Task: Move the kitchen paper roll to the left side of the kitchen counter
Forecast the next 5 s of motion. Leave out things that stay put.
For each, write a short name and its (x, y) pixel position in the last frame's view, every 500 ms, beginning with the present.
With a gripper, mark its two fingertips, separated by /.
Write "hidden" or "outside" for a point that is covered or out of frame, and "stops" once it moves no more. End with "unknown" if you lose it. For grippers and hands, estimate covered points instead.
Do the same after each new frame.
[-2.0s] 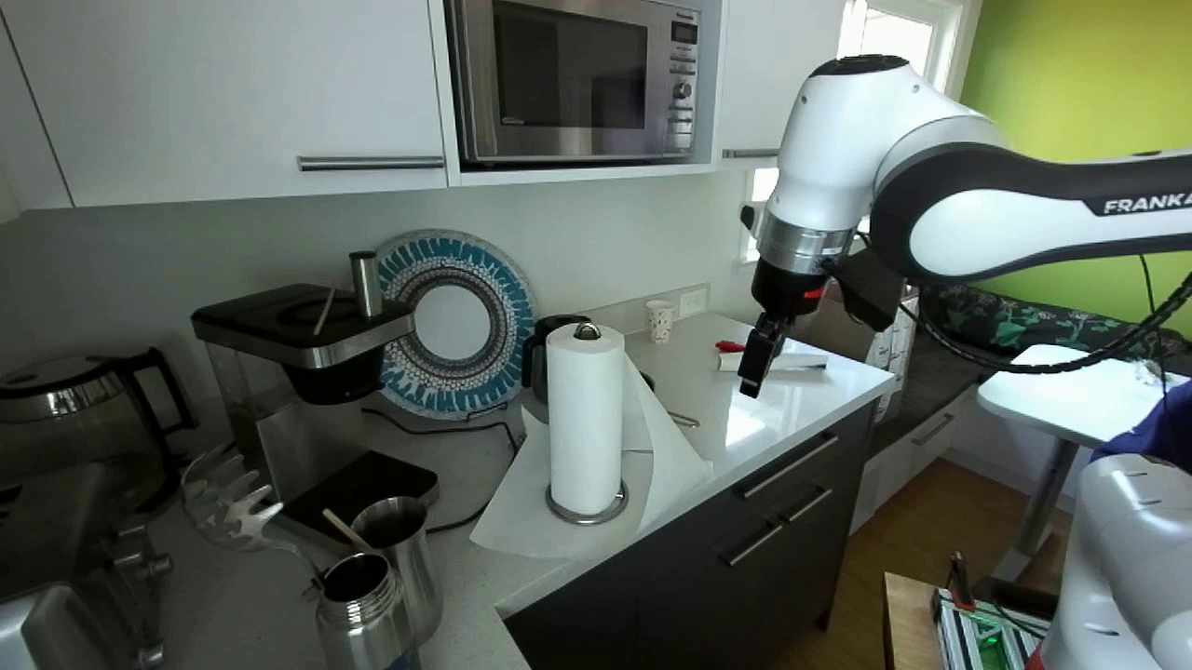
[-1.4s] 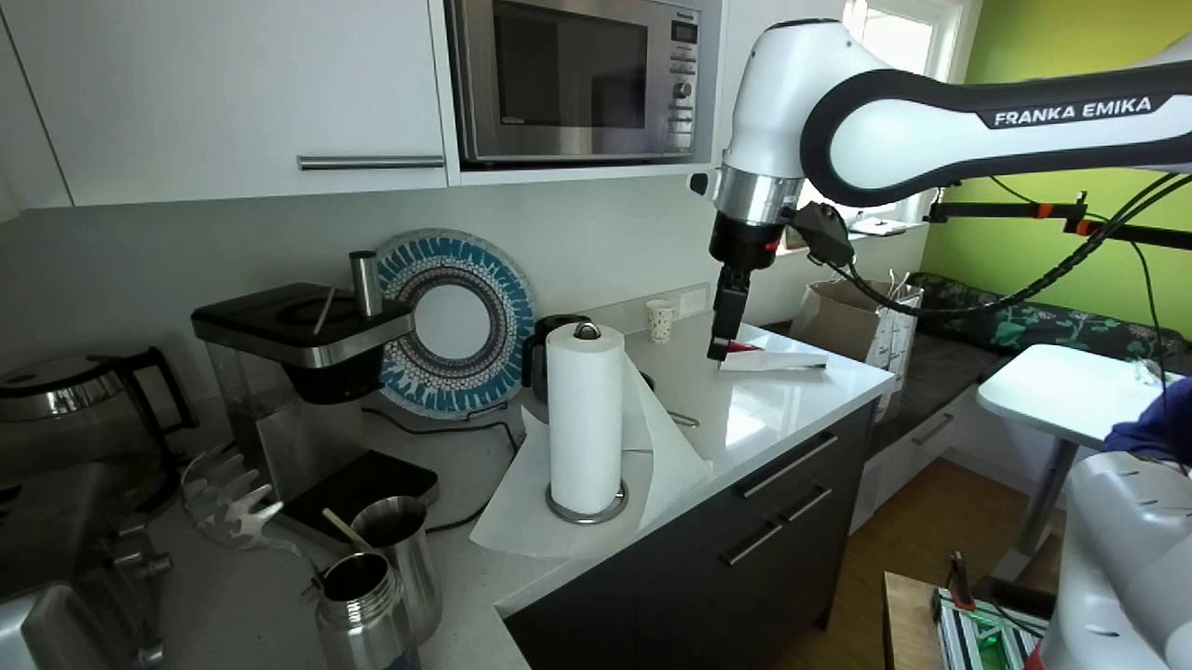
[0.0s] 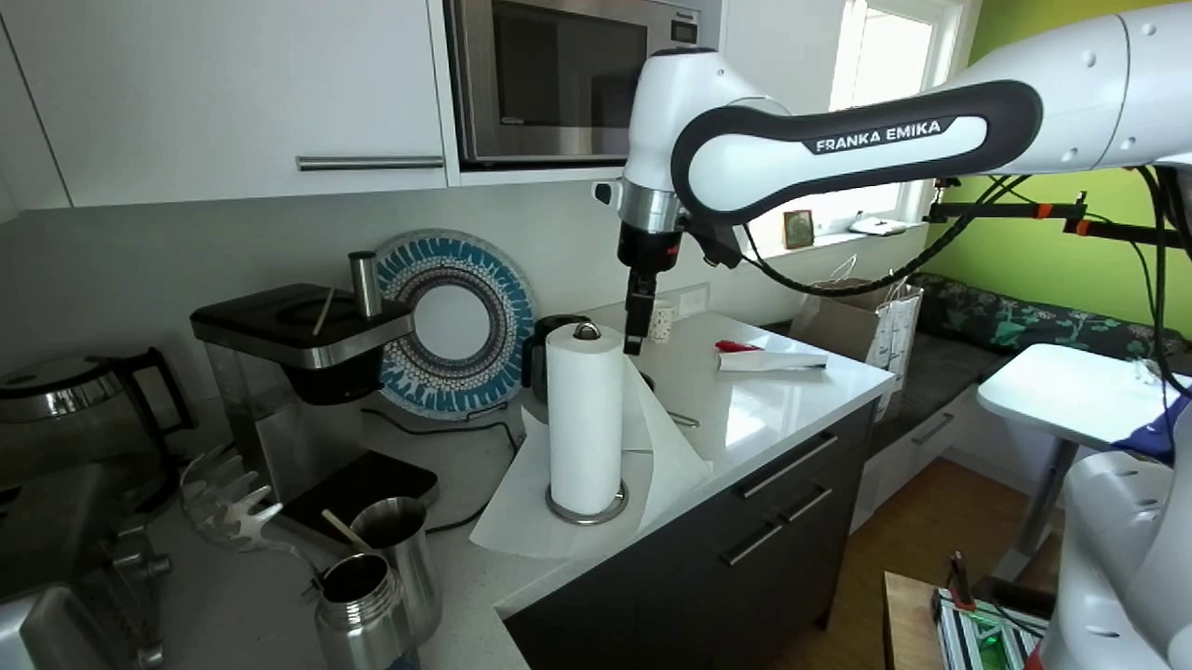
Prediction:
white kitchen paper roll: (585, 421) (585, 421) (585, 421) (585, 421) (585, 421) (585, 421) (580, 409) (570, 380) (568, 355) (568, 332) (564, 291)
white sheet of baking paper: (592, 465) (592, 465) (592, 465) (592, 465) (592, 465) (592, 465) (588, 460) (578, 443) (574, 432) (572, 422) (572, 414)
metal paper roll holder: (587, 432) (587, 432) (587, 432) (587, 432) (587, 432) (587, 432) (582, 429) (572, 419) stops
gripper: (636, 317)/(634, 351) (606, 327)/(603, 367) (597, 317)/(591, 361) (595, 319)/(586, 363) (588, 329)/(578, 373) (580, 345)/(574, 374) (577, 338)/(574, 352) (571, 307)/(568, 320) (575, 250)/(570, 262) (572, 248)/(567, 260) (569, 210)/(565, 222)

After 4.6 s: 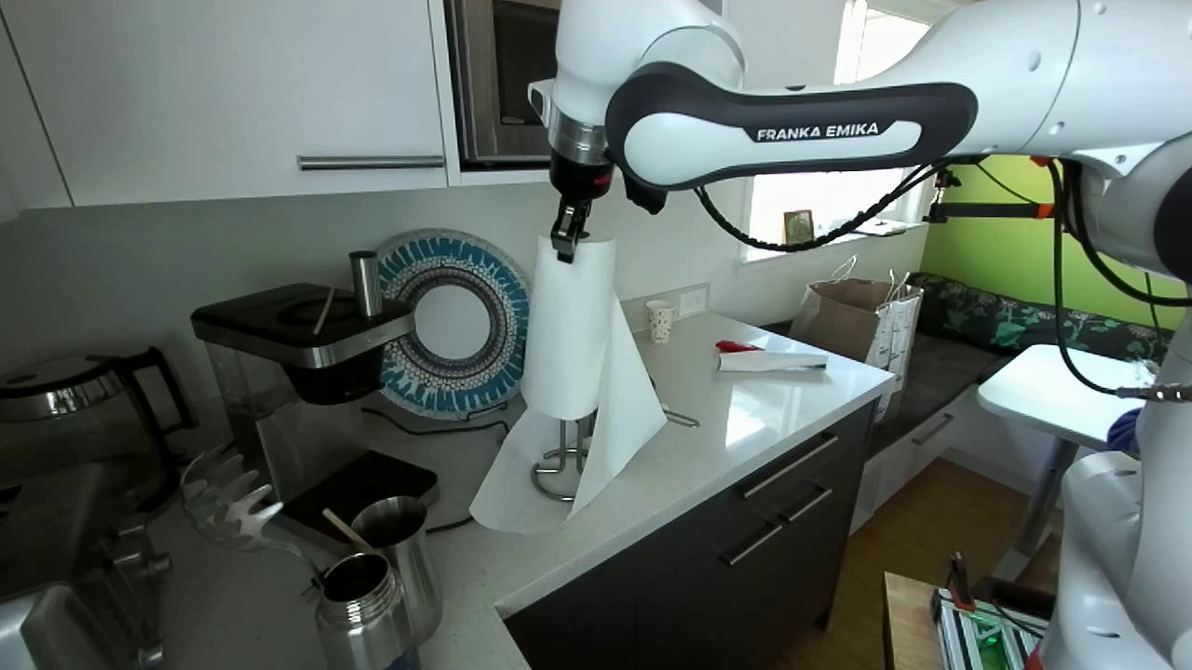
white kitchen paper roll: (568, 328) (563, 282) (559, 236) (553, 189) (542, 139) (546, 144) (511, 207) (456, 295) (400, 383) (423, 417) (457, 442)
white sheet of baking paper: (572, 421) (572, 412) (573, 403) (575, 397) (584, 398) stops
gripper: (571, 244)/(567, 257) (568, 200)/(564, 212) (564, 151)/(560, 163) (563, 99)/(558, 111) (564, 44)/(558, 56) (567, 50)/(561, 62) (517, 68)/(511, 80) (401, 137)/(399, 147) (411, 160)/(421, 167) (408, 175)/(416, 183) (416, 241)/(427, 255)

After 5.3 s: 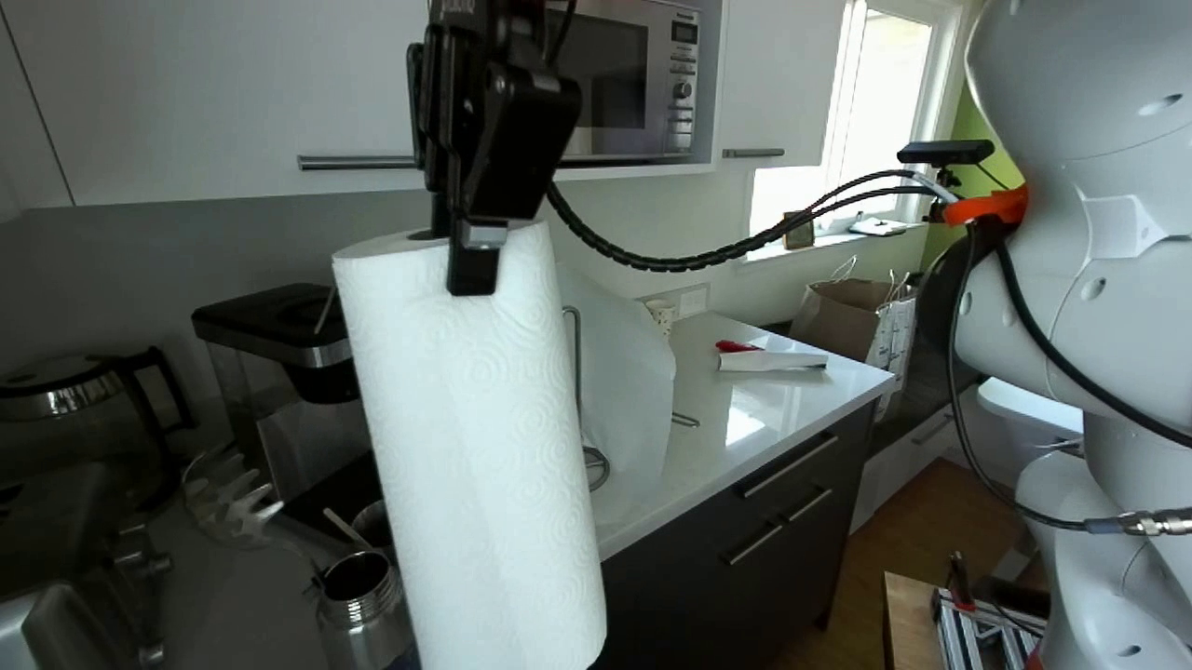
white kitchen paper roll: (475, 456) (372, 471) (283, 487) (275, 520) (227, 571) (121, 500) (124, 509) (125, 501) (135, 485) (228, 462) (422, 428)
gripper: (457, 260)/(472, 280) (373, 264)/(380, 288) (290, 283)/(289, 309) (278, 362)/(270, 391) (212, 515)/(197, 565) (53, 338)/(22, 392) (61, 363)/(29, 418) (67, 364)/(35, 418) (65, 298)/(28, 347) (234, 226)/(213, 256) (439, 193)/(442, 211)

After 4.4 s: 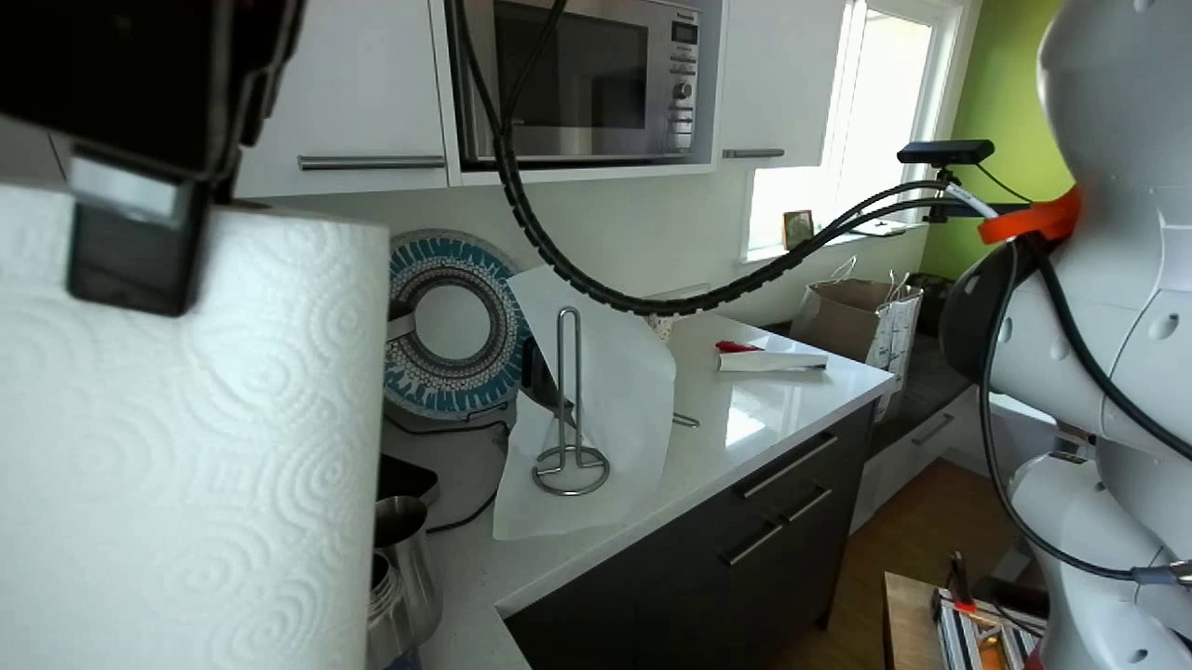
white kitchen paper roll: (182, 469) (409, 434) (408, 422) (397, 448) (356, 471) (314, 531) (293, 570) (282, 581) (267, 581) (283, 586) (318, 593)
gripper: (177, 236)/(147, 270) (432, 200)/(435, 218) (407, 181)/(409, 195) (412, 232)/(413, 246) (355, 259)/(349, 276) (301, 410)/(293, 438) (270, 512)/(260, 552) (270, 511)/(259, 551) (264, 504)/(254, 542) (264, 514)/(256, 548) (326, 552)/(321, 586)

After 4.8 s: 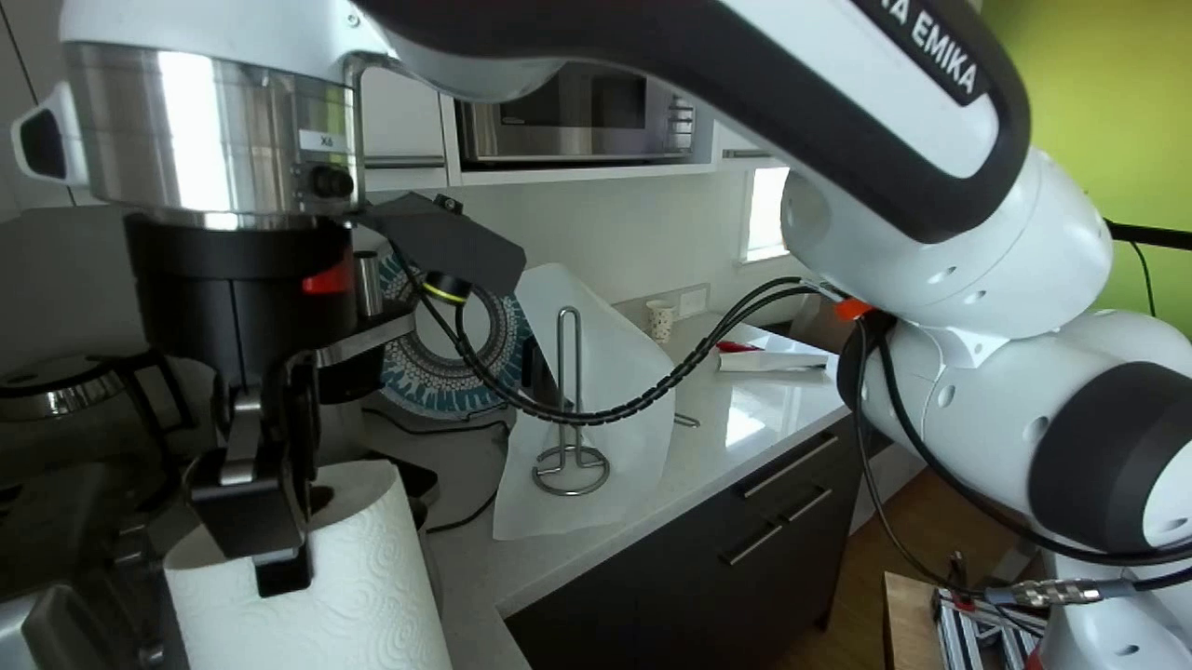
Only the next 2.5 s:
white kitchen paper roll: (315, 592) (322, 596) (330, 600) (331, 637) hidden (203, 638)
gripper: (301, 536)/(294, 569) (341, 549)/(338, 583) (323, 550)/(318, 586) (258, 601)/(252, 647) (196, 611)/(187, 655) (137, 536)/outside

